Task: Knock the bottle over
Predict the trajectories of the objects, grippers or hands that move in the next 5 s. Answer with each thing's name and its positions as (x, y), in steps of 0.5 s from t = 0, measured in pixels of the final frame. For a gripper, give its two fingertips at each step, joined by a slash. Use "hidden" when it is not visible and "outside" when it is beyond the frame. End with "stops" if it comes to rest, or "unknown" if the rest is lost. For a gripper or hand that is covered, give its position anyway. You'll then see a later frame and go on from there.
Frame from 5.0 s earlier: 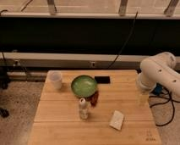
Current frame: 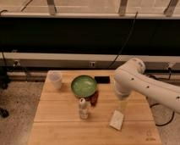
robot's right gripper: (119, 110)/(111, 90) (116, 111)/(107, 91) (110, 111)/(101, 91) (104, 112)/(95, 92) (97, 113)/(88, 93) (89, 114)/(80, 95) (86, 114)/(76, 96) (83, 115)/(74, 97) (88, 115)/(78, 96) (94, 113)/(86, 97) (94, 106)/(92, 101)

